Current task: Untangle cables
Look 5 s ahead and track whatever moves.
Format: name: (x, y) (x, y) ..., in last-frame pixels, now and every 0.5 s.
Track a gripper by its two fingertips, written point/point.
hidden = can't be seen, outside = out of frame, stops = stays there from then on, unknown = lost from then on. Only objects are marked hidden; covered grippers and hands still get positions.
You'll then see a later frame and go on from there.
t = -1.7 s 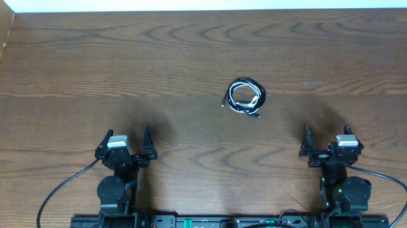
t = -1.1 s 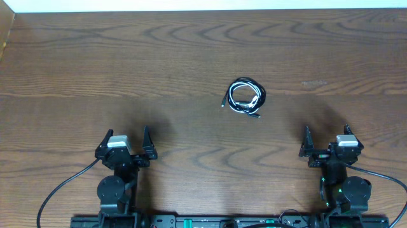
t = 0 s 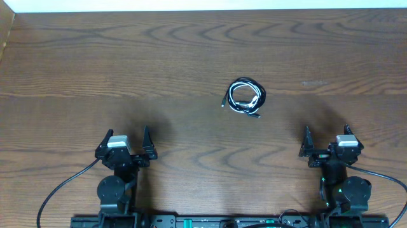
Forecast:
robot's left gripper: (113, 130)/(147, 128) (113, 130)/(147, 128) (113, 130)/(147, 128) (113, 130)/(147, 128) (113, 130)/(147, 128) (116, 129)/(150, 128) (115, 127)/(152, 132) (125, 112)/(160, 118) (140, 108)/(172, 117) (138, 97)/(170, 105) (145, 60)/(167, 65)
robot's right gripper: (306, 127)/(343, 126) (306, 127)/(343, 126) (306, 127)/(343, 126) (306, 127)/(343, 126) (306, 127)/(342, 126) (304, 127)/(341, 125) (303, 128)/(341, 121) (321, 137)/(367, 130) (327, 119)/(375, 112) (312, 86)/(353, 80) (306, 90)/(337, 87)

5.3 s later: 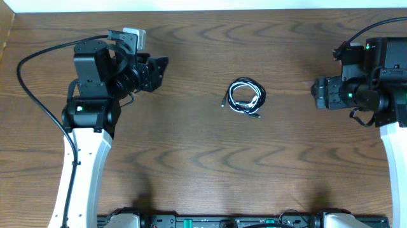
robot's left gripper: (150, 55)/(168, 59) (152, 50)/(181, 57) (185, 49)/(201, 56) (212, 52)/(218, 67) (220, 54)/(225, 70) (227, 69)/(236, 76) (230, 79)/(243, 84) (230, 89)/(248, 97) (219, 86)/(236, 93) (224, 90)/(230, 93) (232, 96)/(232, 97)
robot's right gripper: (312, 89)/(344, 86) (311, 81)/(349, 78) (321, 68)/(353, 76) (305, 59)/(323, 58) (293, 60)/(307, 61) (285, 66)/(304, 67) (284, 76)/(314, 79) (291, 86)/(323, 90) (294, 90)/(327, 94) stops

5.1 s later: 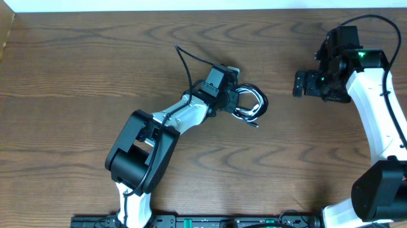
black cable: (249, 103) (254, 107) (256, 109) (256, 109) (251, 101) (242, 84) (234, 70) (234, 71) (243, 74) (244, 76) (246, 79)
white cable: (247, 105) (252, 109) (254, 111) (254, 111) (250, 103) (241, 87) (232, 74) (231, 74) (239, 76) (241, 79) (244, 81)
robot's left gripper: (233, 98)/(234, 98) (248, 97)/(249, 97) (230, 81)/(243, 85) (226, 91)/(240, 95) (233, 102)/(247, 108) (243, 105)/(244, 106) (230, 71)/(231, 71) (227, 62)/(228, 62) (235, 64)/(236, 64) (239, 66)/(239, 66) (239, 66)/(239, 66)
robot's right gripper: (295, 91)/(327, 96) (294, 98)/(326, 102) (288, 106)/(319, 110) (285, 100)/(315, 104) (284, 99)/(313, 103) (284, 101)/(314, 105) (277, 101)/(305, 104) (260, 98)/(278, 92) (259, 84)/(272, 80) (246, 77)/(264, 68) (255, 83)/(255, 83)

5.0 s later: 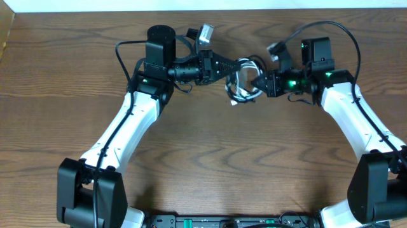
black cable: (246, 79) (275, 83) (280, 83) (273, 84) (272, 85) (271, 85) (272, 85) (269, 86) (260, 84) (254, 87) (254, 89)
white cable: (244, 81) (273, 88) (280, 89) (273, 91) (271, 92) (270, 92) (269, 93) (265, 94) (256, 90) (249, 92) (249, 95)
robot's left gripper: (239, 66)/(239, 66) (218, 68)/(219, 68) (217, 74)/(225, 74) (236, 86)/(244, 87) (254, 86)/(260, 89) (253, 85)/(260, 88) (259, 88)/(260, 88) (255, 83)/(256, 84) (254, 81)/(255, 81) (246, 85)/(247, 85) (255, 90)/(256, 90)
robot's right gripper: (255, 83)/(255, 83) (298, 95)/(298, 95) (289, 93)/(289, 93) (279, 94)/(279, 94) (279, 94)/(279, 94) (278, 94)/(278, 94) (278, 94)/(278, 94) (279, 99)/(293, 102) (272, 100)/(283, 102) (270, 95)/(275, 95) (258, 90)/(265, 91)

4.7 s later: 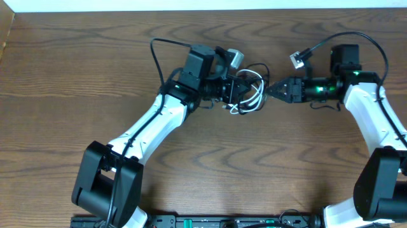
black cable: (251, 89) (255, 90) (252, 85) (230, 74) (216, 71) (242, 83) (245, 84) (245, 82) (224, 69) (180, 66) (153, 66)
white cable: (247, 94) (250, 95) (251, 92) (229, 83) (211, 80) (235, 93) (235, 96) (240, 95) (248, 88) (255, 94) (293, 117)
robot's left gripper: (251, 87)/(251, 88) (255, 89)/(256, 89) (256, 84)/(257, 85) (216, 62)/(217, 62) (209, 64)/(210, 64) (235, 76)/(236, 76) (239, 77)/(240, 77) (238, 76)/(239, 76) (204, 58)/(205, 58) (145, 46)/(145, 46) (126, 47)/(127, 47)
robot's right gripper: (266, 90)/(272, 90) (259, 90)/(265, 91) (265, 92)/(265, 92) (285, 110)/(285, 110) (262, 101)/(274, 102) (249, 88)/(256, 89) (238, 87)/(247, 89) (256, 96)/(256, 96) (289, 115)/(289, 115) (323, 118)/(323, 118) (345, 123)/(345, 123)

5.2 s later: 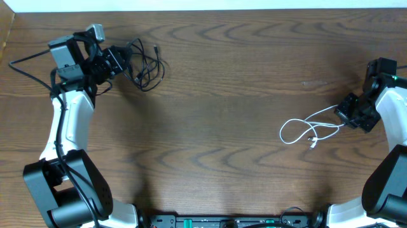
black cable: (144, 67) (180, 73) (228, 91) (232, 94) (237, 98) (246, 102) (249, 104) (253, 106) (251, 106) (246, 104) (247, 106)
white cable: (311, 129) (305, 124) (290, 117) (284, 111) (279, 105) stops
robot's left gripper: (129, 50)/(130, 49) (174, 56)/(175, 56) (223, 72)/(224, 72) (226, 74)/(227, 75) (236, 79)/(237, 80) (241, 78)/(241, 78) (243, 80)/(243, 80) (246, 82)/(247, 82) (248, 83)/(248, 83) (251, 79)/(252, 79) (251, 79)/(252, 79)
robot's right gripper: (345, 122)/(345, 122) (320, 107)/(320, 107) (282, 90)/(282, 90) (279, 71)/(279, 71) (278, 61)/(300, 62) (275, 72)/(297, 74) (262, 81)/(279, 71) (262, 75)/(275, 65) (259, 73)/(271, 60) (248, 72)/(254, 64) (253, 69)/(253, 69)

